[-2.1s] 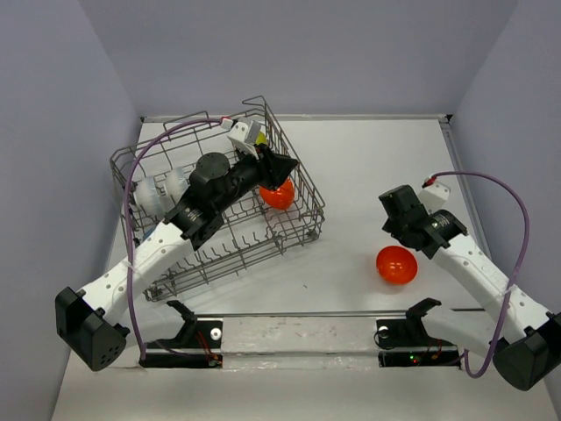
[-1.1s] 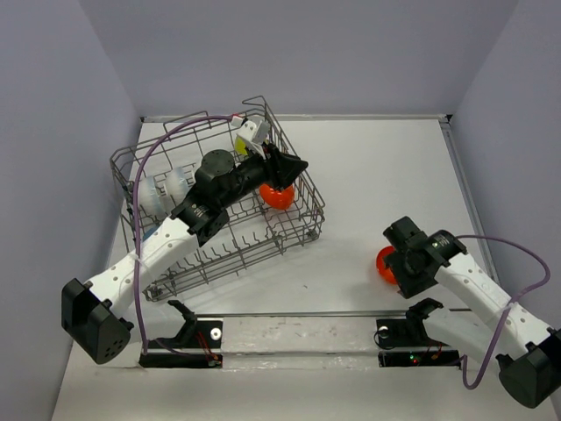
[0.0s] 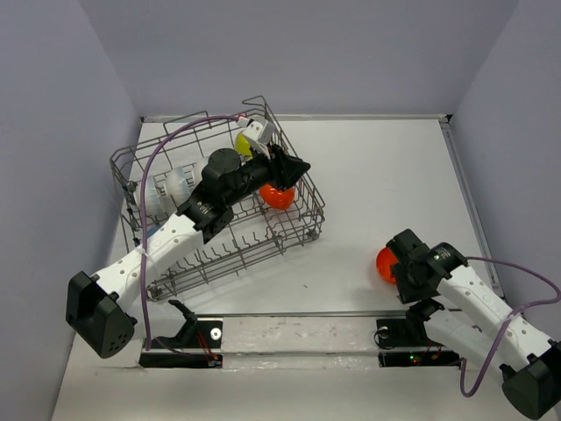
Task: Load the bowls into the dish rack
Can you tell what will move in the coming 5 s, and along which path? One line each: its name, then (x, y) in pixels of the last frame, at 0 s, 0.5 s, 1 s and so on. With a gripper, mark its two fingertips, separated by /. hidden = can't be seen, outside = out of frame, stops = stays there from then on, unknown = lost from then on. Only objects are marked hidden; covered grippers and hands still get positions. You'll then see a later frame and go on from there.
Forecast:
orange bowl: (396, 265) (394, 262) (393, 258) (391, 254) (388, 249) (391, 250) (387, 245) (387, 245) (387, 246) (388, 247) (381, 236)
robot's right gripper: (394, 279)/(398, 295) (392, 277)/(397, 291) (391, 274)/(394, 282) (395, 273)/(395, 273) (401, 263)/(401, 264) (397, 260)/(400, 264) (396, 255)/(401, 263) (397, 256)/(402, 265) (399, 261)/(403, 269) (398, 261)/(401, 267) (400, 250)/(400, 250)

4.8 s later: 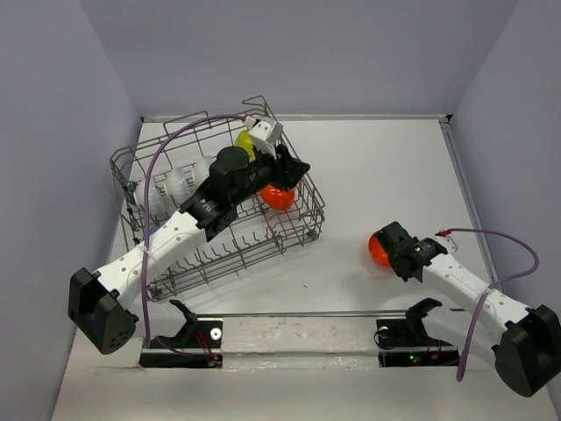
orange bowl: (388, 248) (371, 217) (354, 186) (349, 192) (348, 202) stops
robot's left gripper: (302, 162)/(309, 165) (334, 166)/(346, 176) (331, 212)/(342, 228) (334, 229)/(344, 245) (345, 203)/(354, 220) (359, 224)/(363, 241) (351, 218)/(356, 235) (347, 214)/(351, 230) (350, 224)/(352, 231) (348, 217)/(352, 232) (349, 216)/(353, 231)
robot's right gripper: (400, 263)/(400, 263) (396, 206)/(396, 206) (370, 177)/(370, 177) (366, 197)/(366, 197) (367, 205)/(367, 205) (366, 205)/(366, 205) (363, 208)/(363, 208) (364, 208)/(364, 208) (365, 207)/(365, 207) stops

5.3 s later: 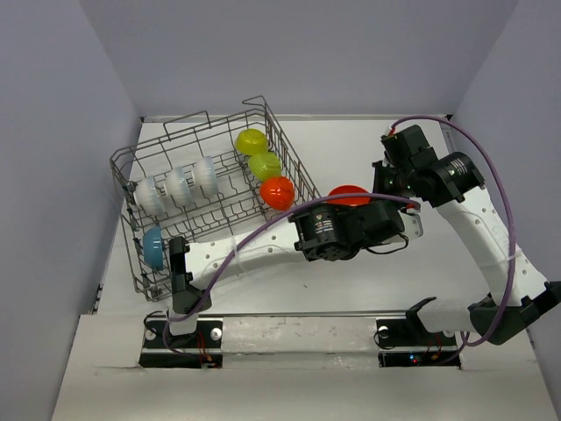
orange bowl: (350, 203) (349, 203) (348, 203) (341, 180) (334, 158) (300, 136) (265, 148) (261, 175) (265, 187) (273, 192) (282, 200)
robot's left gripper: (350, 215)/(354, 230) (351, 218)/(354, 229) (353, 228)/(353, 229) (357, 225)/(357, 226) (361, 210)/(362, 210) (305, 147)/(306, 148) (277, 153)/(277, 153) (266, 170)/(267, 169) (269, 184)/(269, 184) (278, 188)/(278, 188) (288, 196)/(288, 196)
robot's right gripper: (368, 206)/(368, 206) (368, 206)/(368, 206) (368, 204)/(368, 204) (371, 197)/(381, 198) (382, 179)/(403, 186) (357, 166)/(375, 173) (325, 162)/(341, 165) (314, 161)/(328, 162) (311, 162)/(324, 163) stops

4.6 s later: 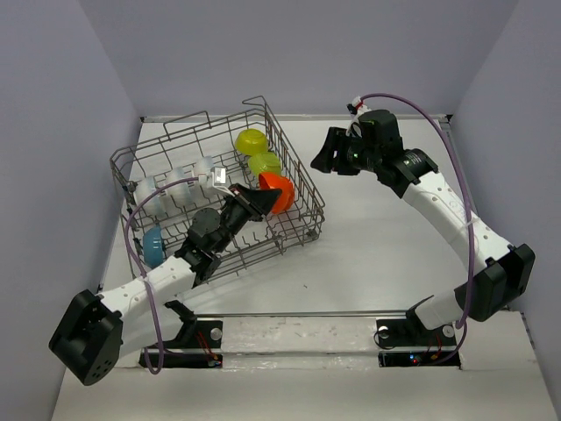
orange bowl: (275, 193) (283, 201) (290, 208) (293, 210) (294, 212) (295, 213) (295, 215) (296, 217) (295, 219) stops
robot's left gripper: (279, 188)/(279, 188) (289, 198)/(289, 198) (293, 203)/(294, 203) (297, 207)/(297, 207) (297, 209)/(298, 208) (298, 210)/(298, 210) (298, 211)/(299, 211) (300, 214)/(300, 214) (298, 217)/(299, 217) (294, 217)/(294, 217) (292, 218)/(292, 218)
robot's right gripper: (310, 164)/(323, 165) (310, 164)/(323, 165) (310, 164)/(323, 165) (310, 165)/(323, 166) (310, 165)/(323, 166) (306, 169)/(318, 170) (305, 178)/(316, 178) (302, 184)/(308, 184) (302, 183)/(302, 183) stops

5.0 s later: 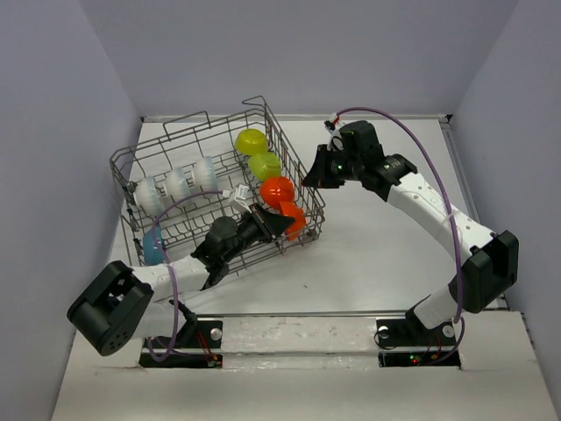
orange bowl: (292, 220) (290, 219) (287, 218) (284, 217) (279, 214) (276, 211) (280, 213) (286, 217) stops
orange bowl: (277, 193) (277, 193) (276, 193) (275, 192) (273, 188) (271, 182) stops
robot's left gripper: (292, 218)/(292, 218) (290, 218)/(290, 218) (288, 218)/(288, 218) (284, 219)/(284, 219) (278, 221)/(282, 221) (274, 223)/(278, 222) (273, 224)/(280, 224) (270, 226)/(279, 227) (245, 184)/(258, 183) (239, 146)/(252, 143) (252, 154)/(264, 152)

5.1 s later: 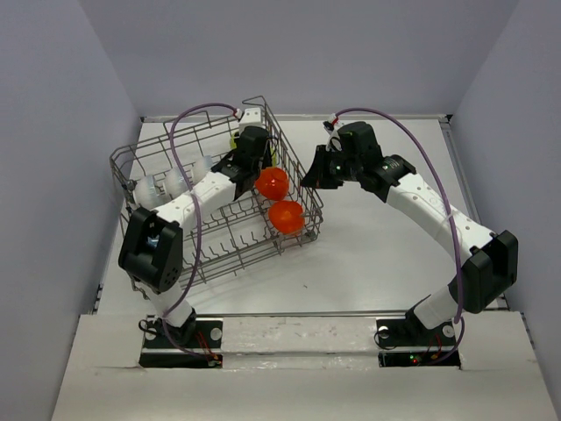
robot's left gripper: (254, 154)/(266, 153) (258, 163)/(269, 162) (262, 166)/(272, 166) (266, 171)/(275, 171) (261, 168)/(271, 168) (251, 140)/(262, 138) (249, 147)/(259, 146) (247, 139)/(257, 138) (247, 140)/(257, 139) (250, 145)/(259, 144) (253, 148)/(262, 148)

